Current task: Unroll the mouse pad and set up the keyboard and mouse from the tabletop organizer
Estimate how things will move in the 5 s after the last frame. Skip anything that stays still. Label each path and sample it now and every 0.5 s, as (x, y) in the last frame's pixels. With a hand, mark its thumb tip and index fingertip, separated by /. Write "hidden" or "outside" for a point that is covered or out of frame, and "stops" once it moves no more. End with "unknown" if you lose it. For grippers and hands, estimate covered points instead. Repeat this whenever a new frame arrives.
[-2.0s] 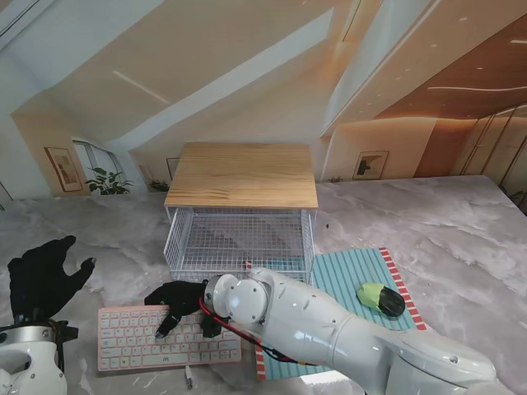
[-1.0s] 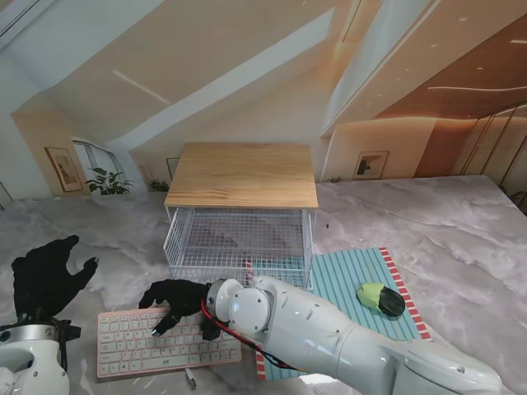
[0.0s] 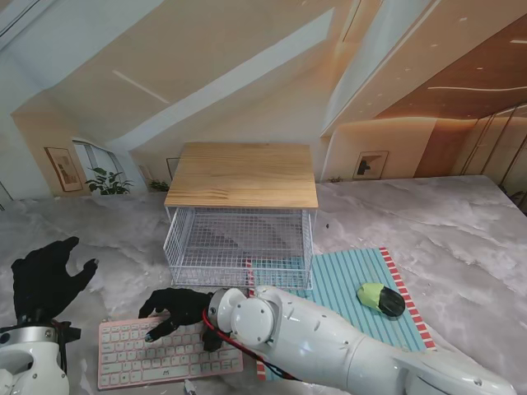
left hand: (96, 261)/(77, 239) (96, 263)/(77, 240) (98, 262)/(78, 239) (99, 260)/(81, 239) (101, 260)/(83, 238) (102, 259)/(84, 237) (104, 258)/(86, 236) stops
right hand: (147, 339)/(140, 317) (144, 345)/(133, 320) (142, 334)/(132, 304) (154, 312)/(147, 280) (181, 294)/(178, 278) (201, 301)/(202, 294) (211, 313)/(214, 307) (217, 309)/(219, 303) (220, 301)/(221, 293) (219, 292)/(219, 284) (224, 285)/(224, 277)

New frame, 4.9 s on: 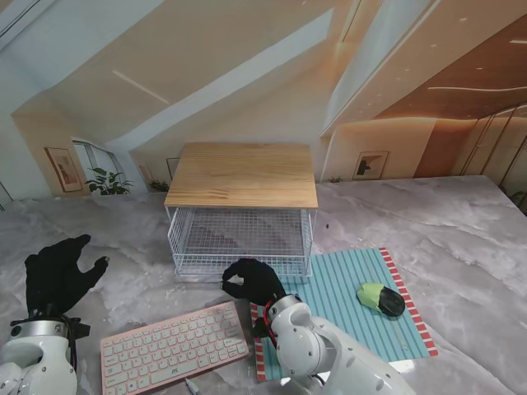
white wire drawer: (242, 238) (244, 235) (244, 233) (245, 230) (245, 226) (245, 221) (245, 217) stops
left hand: (107, 258)/(90, 236) (107, 258)/(90, 236) (108, 258)/(90, 236) (109, 258)/(91, 236) (110, 257)/(92, 235) (111, 257)/(93, 235) (112, 257)/(93, 235) (113, 257)/(95, 235) (117, 261)/(101, 238) (130, 266)/(117, 244) (155, 280)/(147, 258)
right hand: (223, 286)/(224, 278) (226, 281)/(226, 273) (229, 276)/(230, 269) (233, 272)/(234, 265) (237, 266)/(237, 260) (238, 260)/(238, 253) (238, 254)/(239, 247) (238, 249)/(240, 242) (247, 250)/(247, 243) (262, 258)/(261, 249) (272, 271)/(271, 257)

